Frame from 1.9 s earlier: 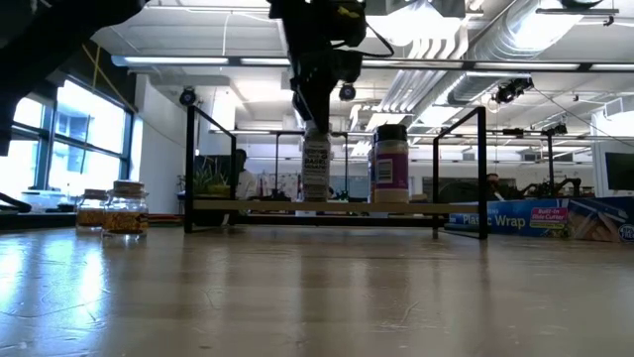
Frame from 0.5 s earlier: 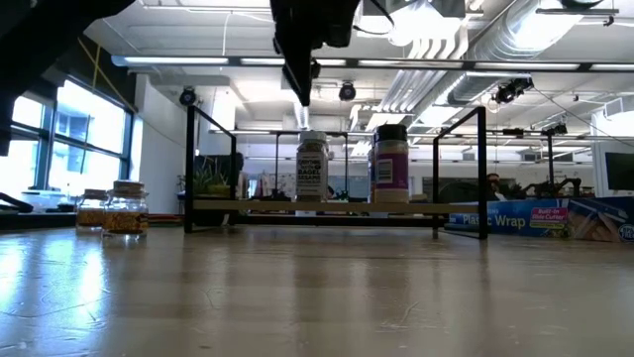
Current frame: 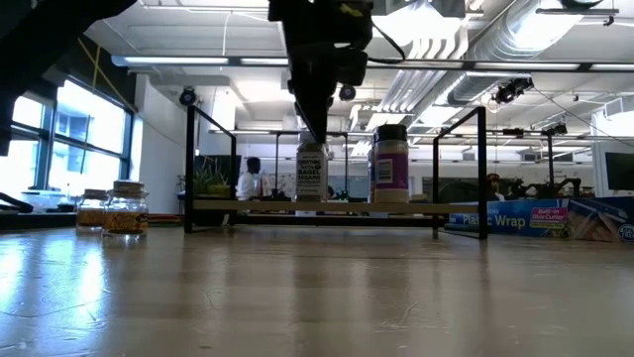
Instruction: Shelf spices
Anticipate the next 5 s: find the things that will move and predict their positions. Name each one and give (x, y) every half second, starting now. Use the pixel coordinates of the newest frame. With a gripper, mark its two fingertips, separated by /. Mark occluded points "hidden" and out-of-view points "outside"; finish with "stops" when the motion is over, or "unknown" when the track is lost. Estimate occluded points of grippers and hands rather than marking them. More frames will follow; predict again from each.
robot's left gripper: (321, 142)/(322, 141) (331, 134)/(331, 134) (306, 155)/(306, 155) (322, 154)/(322, 154) (288, 155)/(288, 155) (300, 168)/(300, 168) (266, 139)/(266, 139) (327, 112)/(327, 112) (323, 126)/(323, 126) (315, 134)/(315, 134) (315, 126)/(315, 126)

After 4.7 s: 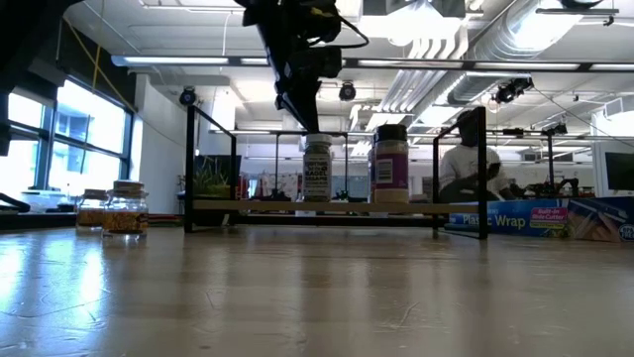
robot's left gripper: (314, 135)/(314, 135) (321, 96)/(321, 96) (318, 70)/(318, 70) stops
robot's right gripper: outside outside outside/(585, 12) outside outside outside outside outside outside outside outside

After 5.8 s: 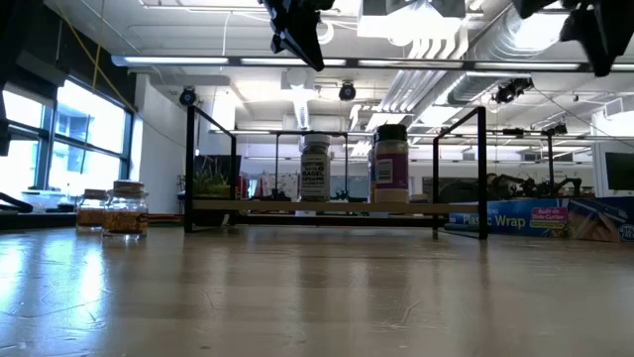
bagel sesame seasoning jar: hidden hidden hidden hidden hidden (540, 147) (447, 193) (444, 194) (444, 194) (444, 194) (453, 194)
robot's left gripper: (321, 68)/(321, 68) (324, 67)/(324, 66) (324, 66)/(324, 66) (324, 67)/(324, 67) (319, 69)/(319, 69) (319, 67)/(319, 67) (289, 24)/(289, 24) outside (423, 12)/outside (406, 115)/(431, 92) (420, 159)/(447, 147)
robot's right gripper: (624, 52)/(611, 73) outside outside outside outside (544, 104)/(538, 118) (456, 139)/(451, 154) (516, 17)/(502, 45) outside/(569, 35) (573, 3)/(561, 40) (574, 1)/(563, 40)

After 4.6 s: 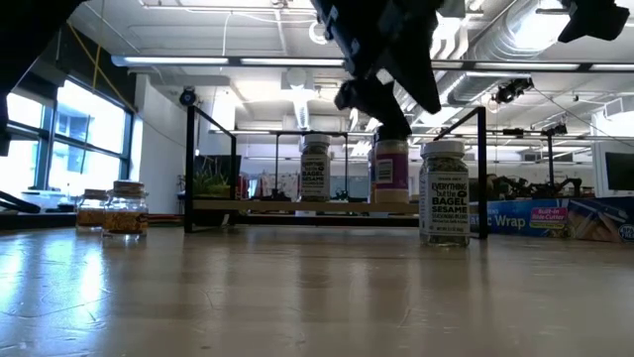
bagel sesame seasoning jar: (444, 194) (455, 194) (472, 194) (486, 194) (498, 193) (496, 193) (495, 193) (495, 193) (495, 193) (441, 157) (352, 96)
robot's left gripper: (409, 132)/(435, 113) (425, 161)/(452, 150) (455, 162)/(483, 153) (489, 136)/(515, 128) (492, 145)/(512, 142) (496, 101)/(519, 94) (492, 132)/(518, 123) (491, 138)/(519, 130) (489, 156)/(517, 153) (500, 159)/(518, 154) (370, 79)/(372, 68)
robot's right gripper: (573, 3)/(562, 40) (574, 1)/(564, 40) outside/(563, 35) outside/(558, 37) outside/(557, 36) outside/(557, 36) outside/(557, 36) outside/(557, 36) outside/(557, 36) outside/(557, 36) (554, 2)/(547, 38)

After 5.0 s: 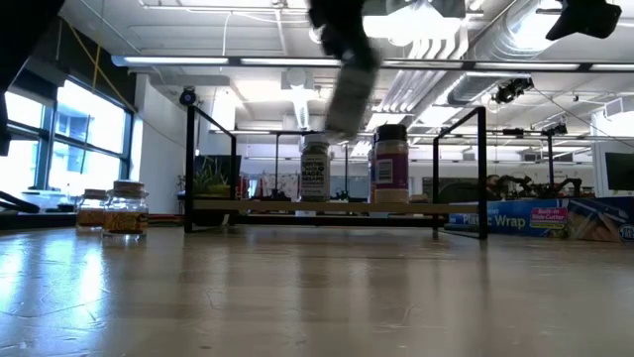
bagel sesame seasoning jar: (352, 96) (316, 157) (318, 162) stops
small glass jar of chili flakes: (125, 210) (125, 210) (125, 210) (125, 210) (125, 210) (125, 210) (125, 210) (125, 210) (125, 210) (130, 210) (138, 193)
robot's left gripper: (370, 79)/(372, 68) (329, 135)/(330, 129) (331, 139)/(331, 134) (319, 145)/(319, 142) (319, 144)/(319, 141) (320, 143)/(319, 141) (326, 114)/(326, 112) (276, 98)/(284, 85) (132, 102)/(138, 90) (94, 188)/(109, 191) (137, 202)/(155, 210)
robot's right gripper: (554, 2)/(547, 38) (549, 3)/(546, 39) (540, 7)/(541, 41) (540, 7)/(541, 41) (540, 7)/(541, 41) (540, 7)/(541, 41) (541, 7)/(541, 41) (537, 10)/(535, 41) (532, 16)/(525, 39) stops

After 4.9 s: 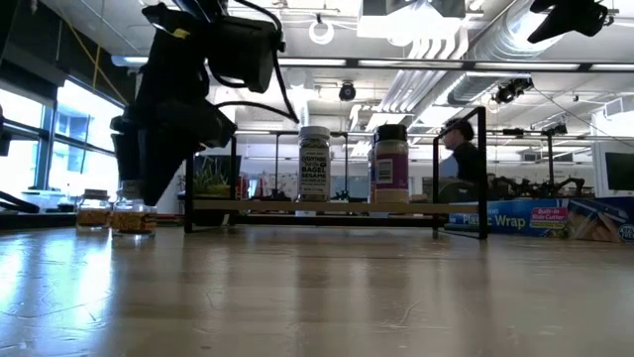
small glass jar of chili flakes: (134, 210) (155, 122) (176, 35) (263, 107) (257, 166) (263, 183) (268, 186) stops
robot's left gripper: (131, 198)/(149, 206) (135, 213)/(149, 218) (181, 67)/(192, 50) (261, 112)/(273, 107) (259, 168)/(266, 168) (265, 179)/(272, 180) (244, 155)/(254, 155) (198, 72)/(219, 65) (112, 120)/(125, 120) (94, 170)/(92, 173) (92, 191)/(94, 195)
robot's right gripper: (532, 13)/(529, 41) (534, 12)/(530, 41) (534, 12)/(530, 40) (533, 11)/(533, 41) (519, 13)/(529, 43) (518, 15)/(529, 44) (520, 16)/(529, 45) (525, 15)/(527, 41) (524, 10)/(526, 38) stops

